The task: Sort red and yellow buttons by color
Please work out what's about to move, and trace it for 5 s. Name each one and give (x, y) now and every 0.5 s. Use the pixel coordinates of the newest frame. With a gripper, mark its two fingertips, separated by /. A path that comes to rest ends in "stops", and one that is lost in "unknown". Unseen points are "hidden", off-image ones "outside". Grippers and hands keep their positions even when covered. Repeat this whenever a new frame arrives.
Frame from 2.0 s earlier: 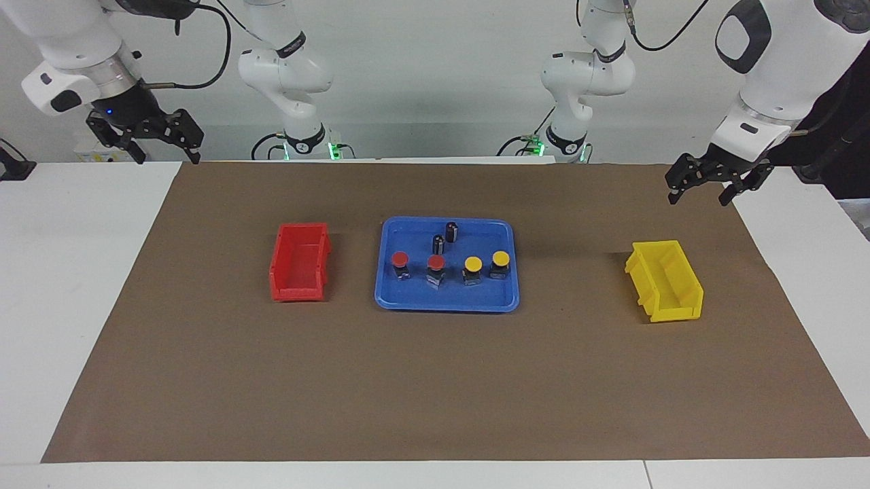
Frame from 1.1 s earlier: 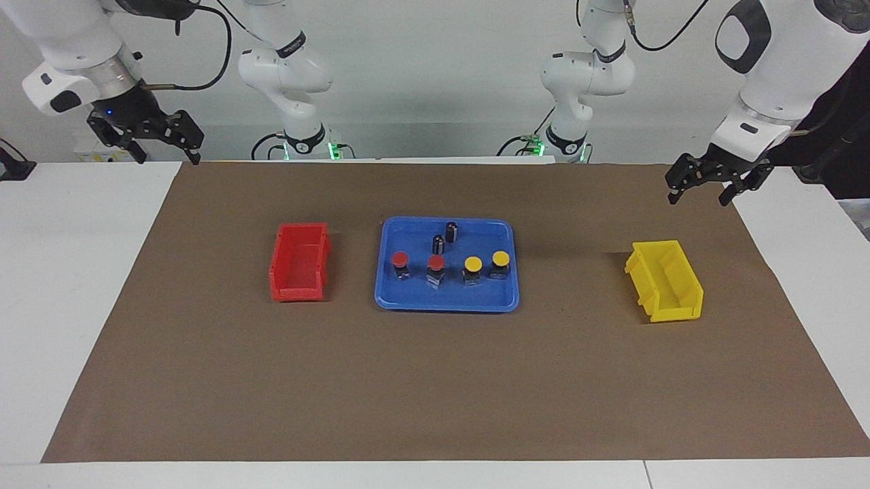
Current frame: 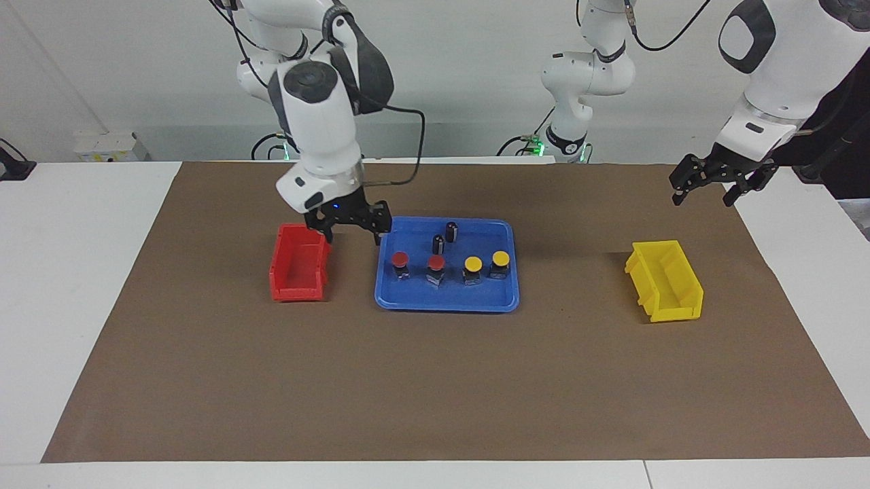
red push button: (400, 265) (400, 265) (400, 265) (400, 265) (400, 265) (399, 266) (344, 250) (298, 245) stops
yellow push button: (499, 265) (499, 265) (499, 265) (499, 265) (499, 265) (499, 265) (499, 265) (499, 265) (499, 265) (501, 265) (560, 252)
robot's left gripper: (679, 202)/(727, 202) (681, 203)/(728, 204) (679, 206)/(726, 207) (678, 206)/(724, 207) (678, 206)/(725, 206) (634, 216)/(680, 217) (534, 248)/(568, 247) (498, 255)/(529, 255) (489, 259)/(518, 258) (494, 262)/(510, 261) (530, 242)/(547, 241)
robot's right gripper: (330, 240)/(374, 241) (367, 258)/(406, 257) (378, 260)/(410, 258) (383, 262)/(413, 260) (386, 263)/(411, 262) (390, 264)/(406, 263) (333, 246)/(351, 245) (283, 242)/(301, 239) (284, 246)/(301, 244) (290, 248)/(306, 245) (291, 246)/(308, 243)

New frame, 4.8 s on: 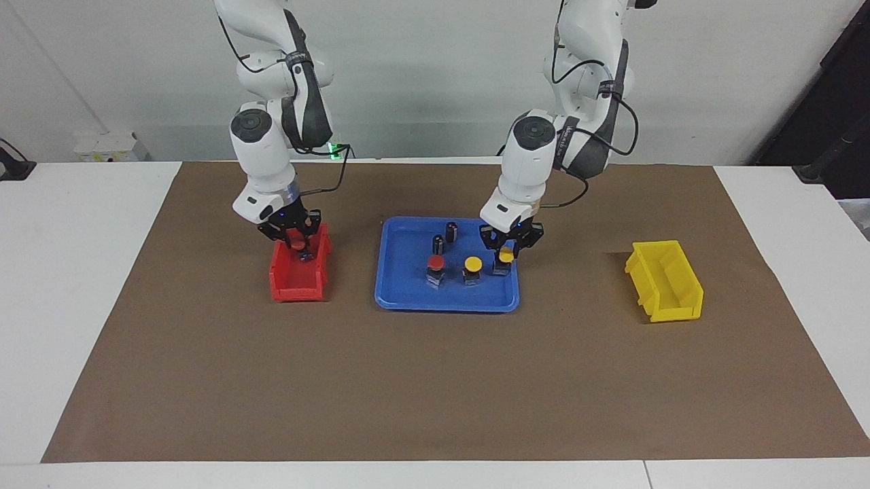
red push button: (435, 270) (435, 270) (435, 270) (435, 270) (435, 270) (435, 270) (435, 270) (426, 271) (370, 270) (304, 263) (294, 270)
yellow push button: (503, 262) (629, 240) (675, 249) (670, 257) (663, 265) stops
robot's left gripper: (497, 258)/(513, 257) (623, 231)/(641, 232) (677, 241)/(695, 242) (667, 257)/(684, 258) (661, 260)/(678, 262) (657, 259)/(684, 262) (658, 240)/(700, 244) (562, 241)/(603, 242) (487, 260)/(526, 258) (458, 269)/(495, 266) (465, 275)/(479, 272)
robot's right gripper: (291, 247)/(307, 244) (292, 245)/(308, 243) (290, 245)/(310, 242) (294, 236)/(325, 231) (414, 250)/(444, 249) (423, 260)/(451, 259) (425, 262)/(450, 261) (428, 266)/(444, 265) (358, 263)/(376, 263) (279, 256)/(298, 254) (285, 266)/(303, 264)

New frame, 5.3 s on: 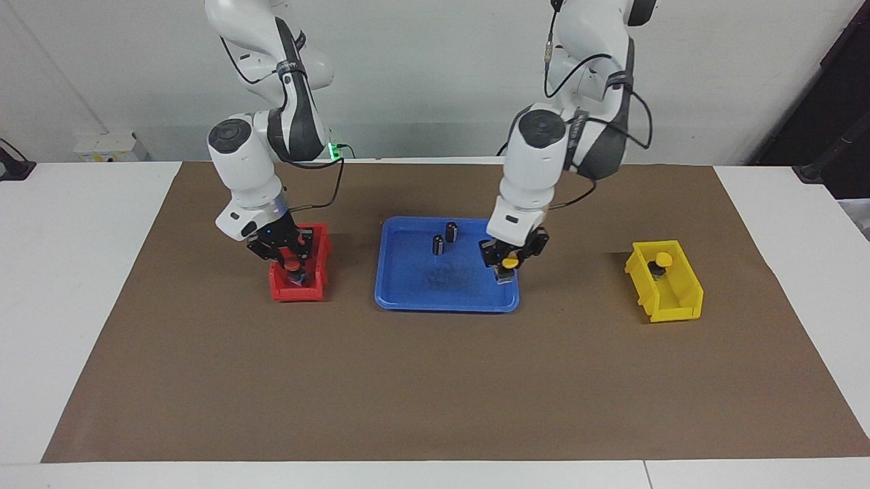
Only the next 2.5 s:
yellow push button: (507, 269) (646, 271) (699, 280) (685, 287) (676, 291) (671, 292)
robot's left gripper: (499, 272)/(515, 268) (666, 271)/(684, 270) (687, 283)/(704, 282) (679, 288)/(696, 288) (668, 291)/(684, 290) (664, 292)/(687, 290)
robot's right gripper: (285, 267)/(302, 264) (286, 270)/(303, 268) (290, 270)/(307, 267) (285, 268)/(311, 264) (265, 238)/(304, 232) (186, 173)/(232, 173)

